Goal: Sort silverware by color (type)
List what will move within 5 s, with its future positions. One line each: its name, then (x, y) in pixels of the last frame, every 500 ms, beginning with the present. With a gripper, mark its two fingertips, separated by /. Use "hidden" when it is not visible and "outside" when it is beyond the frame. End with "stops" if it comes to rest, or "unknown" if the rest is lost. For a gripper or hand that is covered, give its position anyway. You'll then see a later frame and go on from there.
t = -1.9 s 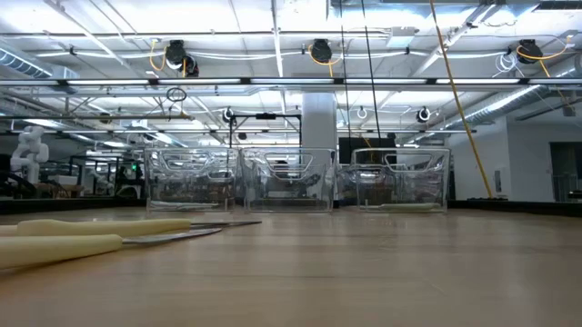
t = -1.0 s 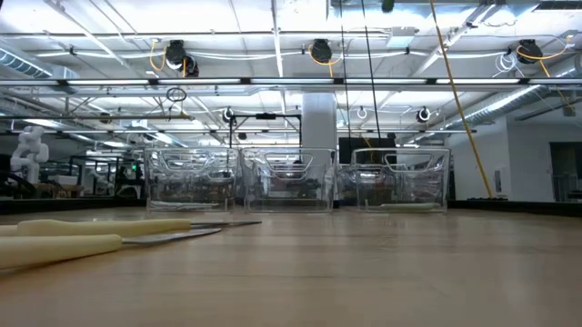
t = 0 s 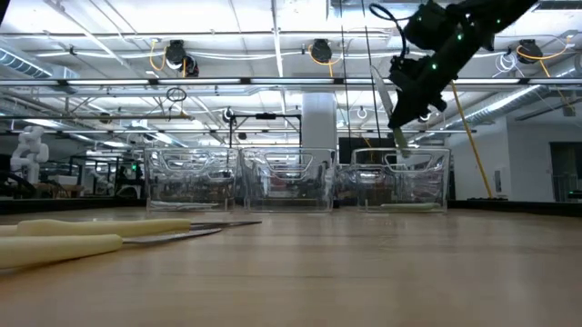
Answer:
green-handled knife: (389, 112) (399, 136) (406, 155) (403, 177) (400, 199) (398, 208) stops
robot's left gripper: outside outside outside outside (378, 16)/outside (252, 77)/(293, 73) (224, 122)/(240, 129) (226, 97)/(234, 102) (177, 160)/(189, 164) (183, 156)/(194, 158) (190, 165)/(193, 167)
robot's right gripper: (390, 122)/(392, 122) (399, 146)/(401, 146) (406, 164)/(409, 164) (405, 171)/(410, 171) (409, 100)/(410, 106) (470, 56)/(459, 69) (497, 71)/(481, 85) (521, 69)/(501, 84) (507, 75)/(489, 88) (498, 53)/(479, 67) (498, 52)/(479, 66)

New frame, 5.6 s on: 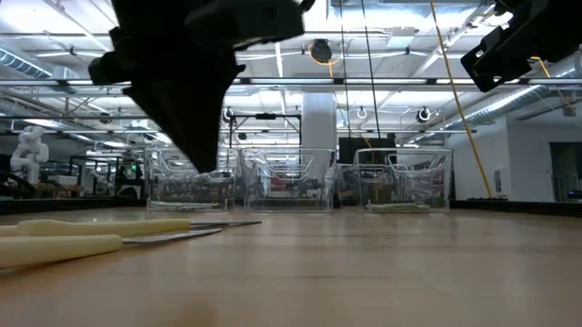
yellow-handled knife: (133, 226) (135, 227) (138, 228) (147, 229) (147, 229) (147, 229) (154, 228) (160, 226) (162, 227) (171, 227) (186, 226)
yellow-handled knife: (93, 246) (93, 247) (94, 247) (103, 247) stops
robot's left gripper: (208, 169)/(212, 169) (197, 166)/(203, 167) (122, 220)/(127, 224) (167, 211)/(173, 213) (177, 213)/(184, 215) (175, 220)/(182, 222) (182, 220)/(191, 223) (192, 209)/(220, 218) (187, 216)/(208, 227) (210, 230)/(219, 234) (223, 224)/(231, 228)

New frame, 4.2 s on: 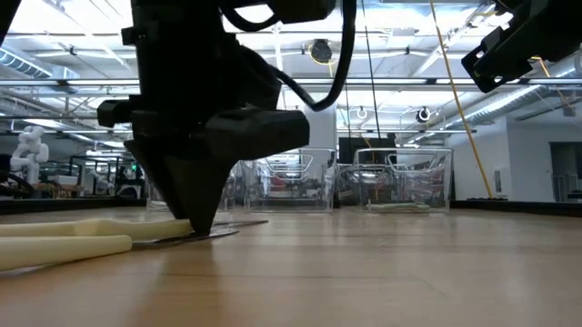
yellow-handled knife: (163, 227) (177, 226) (191, 225) (206, 224) (206, 224) (206, 224) (196, 224) (206, 222) (250, 200) (300, 123) (350, 33)
yellow-handled knife: (103, 247) (105, 247) (107, 246) (109, 246) (109, 246) (109, 246) (104, 247) (104, 247) (117, 246) stops
robot's left gripper: (190, 225)/(204, 233) (219, 227)/(227, 231) (225, 222)/(232, 226) (260, 170)/(269, 172) (243, 184)/(258, 188) (243, 206)/(266, 215) (231, 230)/(251, 242) (253, 233)/(256, 235) (298, 188)/(299, 189) (335, 132)/(335, 132) outside
robot's right gripper: (498, 53)/(479, 67) (498, 53)/(479, 67) (498, 53)/(479, 67) (498, 53)/(479, 67) (498, 53)/(479, 67) (500, 57)/(480, 71) (502, 62)/(483, 76) (502, 62)/(482, 75) (502, 62)/(482, 75) (501, 62)/(482, 75) (467, 54)/(453, 66)

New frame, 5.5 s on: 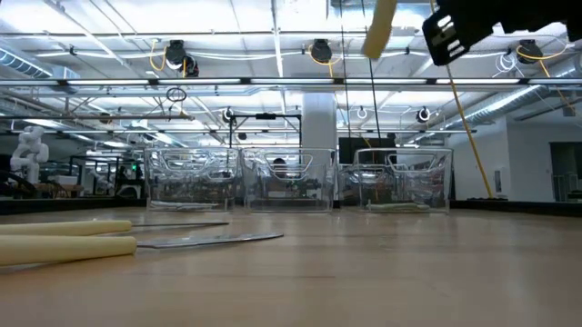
yellow-handled knife: (383, 16) (402, 7) (406, 10) (407, 13) (414, 11) (429, 16) (440, 19) (446, 20) (444, 23) (445, 28) (457, 28)
robot's right gripper: outside outside outside/(402, 3) outside/(398, 7) outside outside (441, 28)/(436, 33) (451, 27)/(446, 33) (450, 23)/(445, 28) (445, 31)/(441, 37) (463, 33)/(457, 39)

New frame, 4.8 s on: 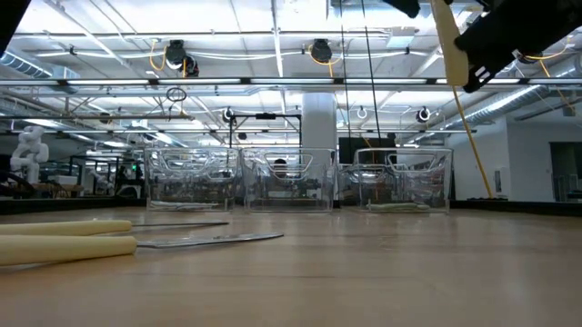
yellow-handled knife: (450, 33) (467, 22) (482, 15) (439, 45) (396, 76) (350, 119) (290, 212) (291, 235) stops
robot's left gripper: (419, 9)/outside outside outside outside outside outside (428, 26)/(429, 26) (319, 77)/(323, 77) (314, 120)/(347, 116) (307, 137)/(344, 134) (292, 192)/(335, 195)
robot's right gripper: (455, 45)/(451, 50) (469, 18)/(463, 25) outside/(477, 5) outside outside outside (485, 3)/(485, 4) (484, 10)/(484, 10) (466, 46)/(466, 46) (427, 113)/(426, 113) (443, 178)/(442, 178)

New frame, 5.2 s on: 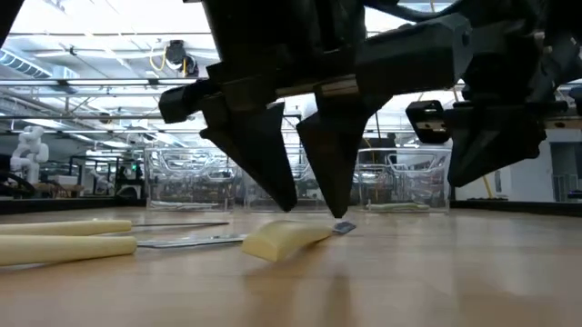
yellow-handled knife: (295, 236) (305, 237) (315, 238) (323, 233) (323, 224) (330, 168) (337, 107) (338, 81) (334, 73) (318, 93) (306, 106)
robot's left gripper: (293, 205)/(342, 210) (280, 231)/(337, 241) (287, 264)/(316, 271) (308, 237)/(329, 242) (301, 227)/(319, 233) (337, 158)/(356, 159) (322, 108)/(335, 110) (330, 73)/(341, 74) (319, 76)/(327, 78) (306, 96)/(313, 99) (286, 113)/(292, 117)
robot's right gripper: (451, 182)/(451, 182) (458, 191)/(458, 190) (456, 188)/(455, 188) (453, 185)/(453, 185) (453, 157)/(452, 157) (507, 38)/(507, 38) (561, 40)/(560, 40) (547, 64)/(547, 64) (554, 120)/(553, 120) (541, 165)/(540, 165) (541, 170)/(541, 170)

